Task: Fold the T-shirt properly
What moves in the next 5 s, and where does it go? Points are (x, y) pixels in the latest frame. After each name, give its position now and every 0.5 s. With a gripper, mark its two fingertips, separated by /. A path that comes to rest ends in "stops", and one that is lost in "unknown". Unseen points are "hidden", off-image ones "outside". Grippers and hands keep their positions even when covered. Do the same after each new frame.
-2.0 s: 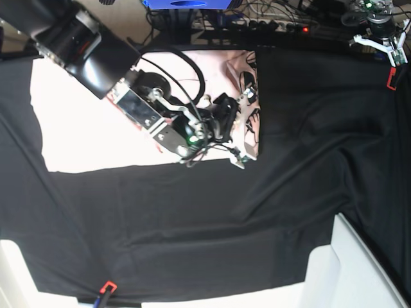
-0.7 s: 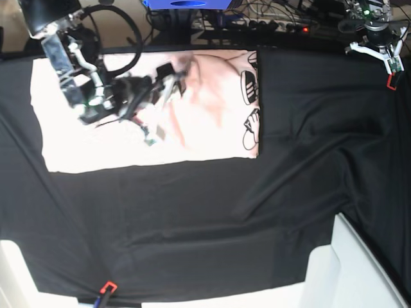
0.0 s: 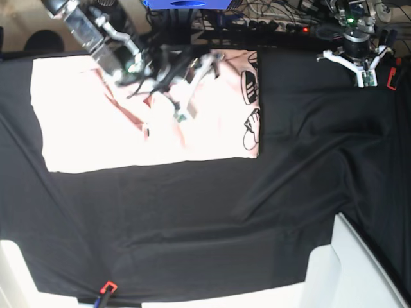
pink printed T-shirt: (146, 110) (146, 110) (146, 110) (146, 110) (146, 110) (146, 110) (146, 110) (144, 110) (135, 111) (126, 112) (133, 112)
robot's left gripper: (355, 78)/(355, 78) (313, 83)/(313, 83) (308, 89)/(288, 87) (290, 97)/(270, 93) (339, 93)/(320, 93) (362, 81)/(345, 84) (368, 81)/(350, 84) (367, 80)/(350, 84) (367, 81)/(350, 84) (374, 76)/(357, 80) (379, 72)/(362, 76)
robot's right gripper: (216, 69)/(194, 74) (194, 89)/(172, 93) (179, 93)/(158, 95) (148, 107)/(127, 107) (75, 123)/(51, 121) (45, 107)/(24, 102) (58, 111)/(37, 109) (81, 116)/(69, 116) (73, 115)/(72, 115) (53, 126)/(52, 125) (77, 129)/(75, 128)

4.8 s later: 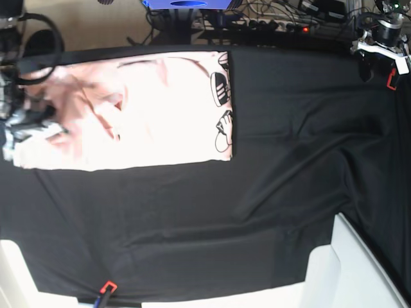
pink printed T-shirt: (125, 112) (150, 111) (174, 109) (177, 109) stops
robot's left gripper: (379, 71)/(362, 76) (376, 59)/(358, 61) (384, 56)/(365, 58) stops
robot's right gripper: (59, 128)/(57, 127) (120, 116)/(118, 115) (180, 108)/(178, 107) (188, 112)/(186, 111) (248, 104)/(219, 99) (207, 128)/(179, 119) (165, 126)/(139, 114) (184, 125)/(161, 116) (193, 132)/(191, 131) (226, 136)/(225, 135) (221, 144)/(217, 143)

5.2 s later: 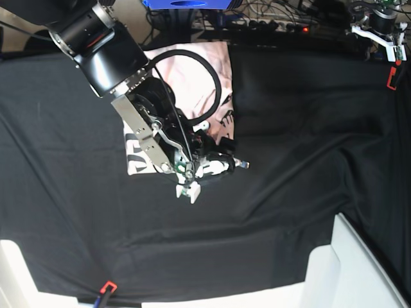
pink printed T-shirt: (178, 107) (179, 108) (179, 108) (179, 108) (179, 108) (179, 108) (177, 108) (215, 116) (230, 148) (238, 176) (221, 181)
robot's left gripper: (382, 52)/(364, 54) (380, 54)/(362, 57) (332, 83)/(326, 82) (298, 95)/(266, 88) (254, 99)/(222, 88) (239, 97)/(208, 92) (220, 104)/(194, 98) (252, 113)/(247, 112) (279, 188)/(275, 185) (241, 194)/(238, 190) (205, 200)/(203, 196)
robot's right gripper: (225, 151)/(210, 145) (223, 141)/(208, 139) (172, 111)/(158, 107) (142, 116)/(128, 111) (137, 117)/(123, 112) (135, 116)/(121, 111) (135, 112)/(122, 108) (135, 113)/(122, 108) (136, 117)/(123, 112) (133, 116)/(120, 111) (129, 114)/(116, 109)

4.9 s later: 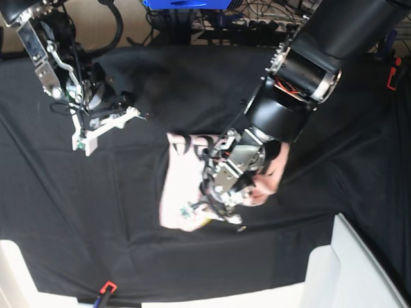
pink printed T-shirt: (222, 180) (218, 182) (224, 182) (223, 186) stops
robot's left gripper: (217, 199)/(214, 194) (225, 206)/(222, 202) (233, 206)/(230, 203) (231, 215)/(228, 211) (246, 259)/(219, 230) (238, 235)/(238, 235) (254, 178)/(254, 178) (253, 190)/(253, 190) (258, 202)/(258, 202) (279, 211)/(278, 211) (350, 129)/(328, 129)
robot's right gripper: (130, 116)/(117, 111) (129, 116)/(116, 111) (131, 118)/(117, 113) (137, 112)/(124, 108) (137, 112)/(124, 108) (138, 112)/(124, 108) (137, 112)/(124, 108) (143, 111)/(129, 107) (145, 110)/(131, 106) (148, 105)/(135, 100) (190, 123)/(174, 122)

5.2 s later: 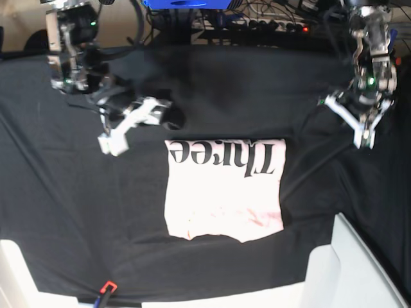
pink printed T-shirt: (223, 189) (223, 189) (223, 189) (223, 189) (225, 189) (217, 184) (216, 181) (219, 181) (218, 181) stops
robot's left gripper: (350, 117)/(340, 117) (343, 95)/(343, 95) (349, 96)/(348, 96) (349, 96)/(348, 96) (349, 96)/(348, 96) (349, 96)/(349, 96) (349, 96)/(349, 96) (350, 97)/(349, 97) (351, 104)/(350, 104) stops
robot's right gripper: (181, 122)/(156, 120) (179, 136)/(162, 131) (174, 159)/(159, 149) (190, 162)/(174, 151) (187, 161)/(182, 157) (173, 157)/(171, 156) (178, 152)/(176, 150) (175, 150)/(165, 137) (168, 144)/(159, 124) (186, 143)/(172, 125) (181, 147)/(173, 137)

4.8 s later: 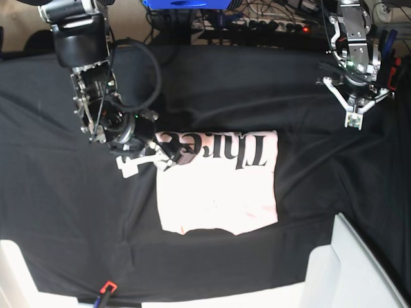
pink printed T-shirt: (216, 181) (213, 179) (210, 166) (207, 164) (209, 167) (209, 167) (210, 166) stops
robot's left gripper: (353, 104)/(352, 104) (353, 104)/(352, 104) (353, 105)/(352, 105) (353, 105)/(352, 105) (331, 143)/(330, 143) (239, 163)/(238, 163) (235, 136)/(234, 136) (244, 132)/(244, 132) (327, 152)/(326, 152) (318, 76)/(318, 76) (313, 13)/(312, 13)
robot's right gripper: (188, 151)/(173, 132) (178, 140)/(175, 138) (177, 129)/(174, 126) (173, 128)/(167, 120) (156, 140)/(150, 119) (123, 131)/(122, 119) (123, 124)/(123, 124) (123, 124)/(123, 124) (85, 152)/(85, 152) (78, 73)/(77, 74) (72, 1)/(71, 1)

